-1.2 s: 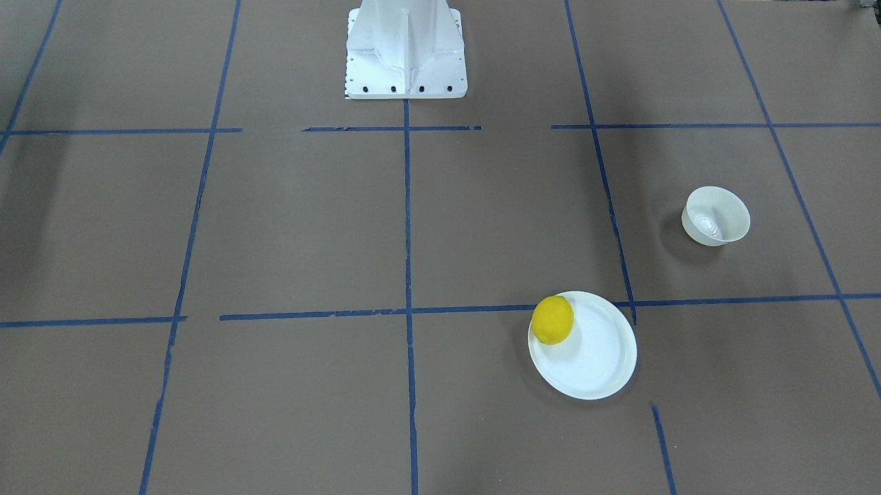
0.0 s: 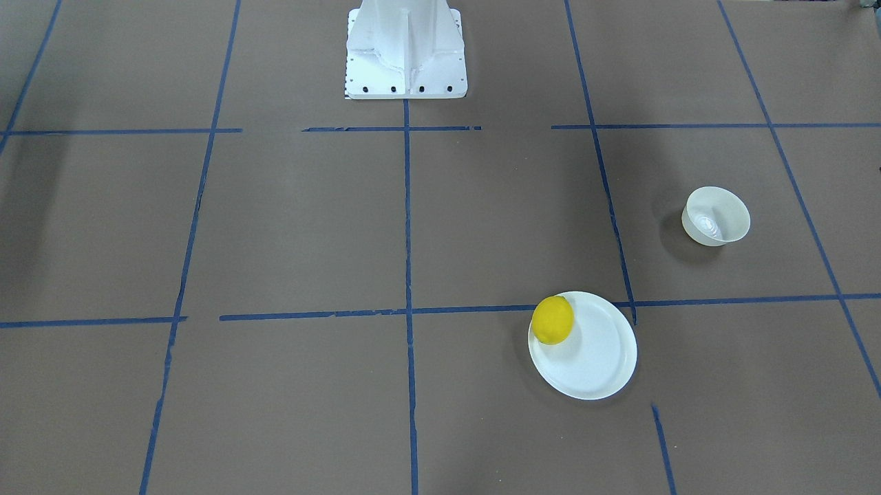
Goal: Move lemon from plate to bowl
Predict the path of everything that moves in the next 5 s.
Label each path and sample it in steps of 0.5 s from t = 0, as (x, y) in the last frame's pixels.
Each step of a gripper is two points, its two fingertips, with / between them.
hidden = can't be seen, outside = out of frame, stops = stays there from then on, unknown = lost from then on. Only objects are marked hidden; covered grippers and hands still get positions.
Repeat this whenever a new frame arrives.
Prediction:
yellow lemon: (552, 319) (552, 319) (552, 319) (552, 319) (552, 319) (552, 319) (567, 322) (613, 330) (657, 317) (698, 278) (740, 240)
robot's left gripper: outside (822, 251)/(762, 229) (683, 306)/(625, 288) (618, 324)/(564, 310) (587, 334)/(536, 318) (576, 332)/(528, 316) (570, 329)/(527, 315) (598, 334)/(560, 325) (676, 320)/(636, 327) (716, 264)/(682, 276) (752, 219)/(721, 228)

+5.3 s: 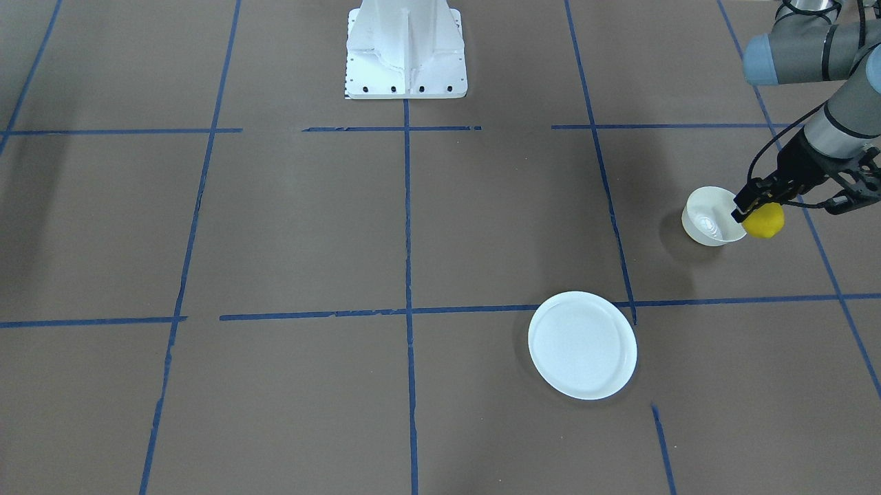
yellow lemon: (763, 219) (743, 213) (724, 209) (705, 210) stops
robot's left gripper: (764, 212)/(734, 221) (740, 204)/(711, 211) (735, 203)/(703, 211) (737, 200)/(699, 208) (774, 201)/(729, 202) outside/(833, 181) outside outside stops

